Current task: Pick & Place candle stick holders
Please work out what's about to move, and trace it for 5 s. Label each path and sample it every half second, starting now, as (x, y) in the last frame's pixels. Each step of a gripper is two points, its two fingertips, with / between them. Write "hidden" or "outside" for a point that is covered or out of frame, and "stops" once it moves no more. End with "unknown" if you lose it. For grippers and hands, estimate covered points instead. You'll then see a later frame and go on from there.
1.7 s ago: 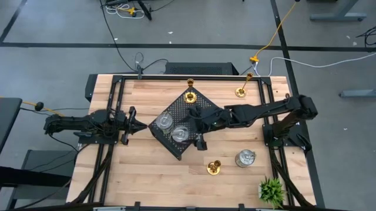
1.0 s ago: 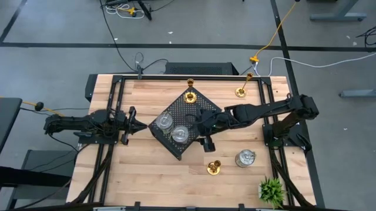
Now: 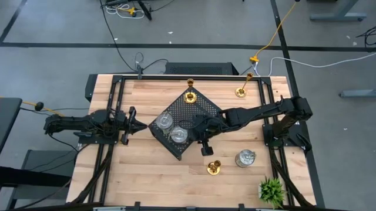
robot's right gripper: (190, 141)/(190, 141) (188, 142)/(188, 142) (187, 138)/(187, 138) (186, 138)/(186, 138) (191, 139)/(191, 139) (193, 137)/(193, 137) (208, 140)/(208, 138) (216, 143)/(214, 138) (224, 148)/(220, 137) (232, 162)/(225, 149) (229, 166)/(223, 153)

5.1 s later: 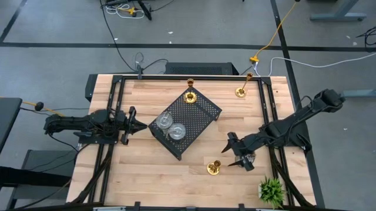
robot's right gripper: (229, 166)/(222, 153) (225, 173)/(218, 160) (224, 174)/(217, 162) (222, 174)/(216, 162) (220, 176)/(214, 163) (217, 173)/(212, 162) (217, 172)/(213, 163) (216, 171)/(213, 164) (215, 168)/(213, 162) stops

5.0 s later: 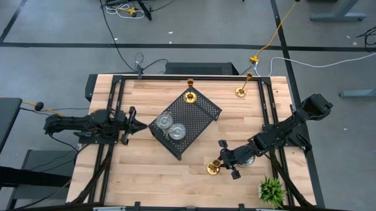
gold candlestick holder: (214, 168) (213, 166) (209, 157) (205, 147) (205, 130) (205, 112) (206, 97) (207, 96) (204, 101) (202, 103) (201, 102)
robot's right gripper: (214, 166)/(213, 164) (214, 165)/(213, 165) (212, 164)/(211, 164) (205, 144)/(205, 143) (204, 111)/(204, 110) (205, 97)/(206, 97) (207, 93)/(207, 92) (208, 87)/(208, 87) (203, 99)/(203, 99) (200, 98)/(201, 98) (201, 96)/(201, 96)

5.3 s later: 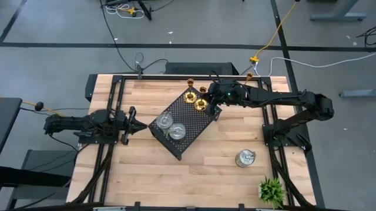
robot's right gripper: (201, 96)/(201, 95) (201, 96)/(202, 95) (200, 98)/(202, 93) (201, 103)/(205, 94) (205, 107)/(208, 99) (207, 108)/(208, 105) (206, 107)/(206, 107) (203, 107)/(204, 107) stops

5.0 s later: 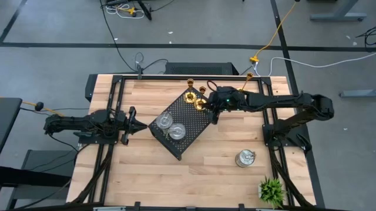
robot's right gripper: (203, 105)/(203, 105) (203, 106)/(203, 105) (202, 121)/(202, 119) (207, 137)/(207, 135) (220, 156)/(219, 153) (230, 168)/(226, 160) (240, 173)/(230, 158) (247, 175)/(235, 159) (247, 169)/(238, 153) (246, 165)/(238, 150) (248, 165)/(239, 150)

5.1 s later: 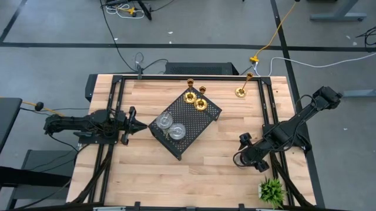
clear glass jar: (245, 158) (245, 160) (245, 160) (245, 160) (245, 160) (242, 161) (235, 158) (224, 150) (213, 136) (206, 128) (202, 126)
robot's right gripper: (248, 166)/(239, 151) (250, 169)/(241, 154) (249, 169)/(240, 154) (249, 169)/(240, 154) (248, 168)/(240, 154) (246, 170)/(238, 156) (242, 166)/(234, 151) (230, 158)/(222, 143) (214, 147)/(208, 131) (205, 131)/(202, 116) (199, 129)/(197, 113)

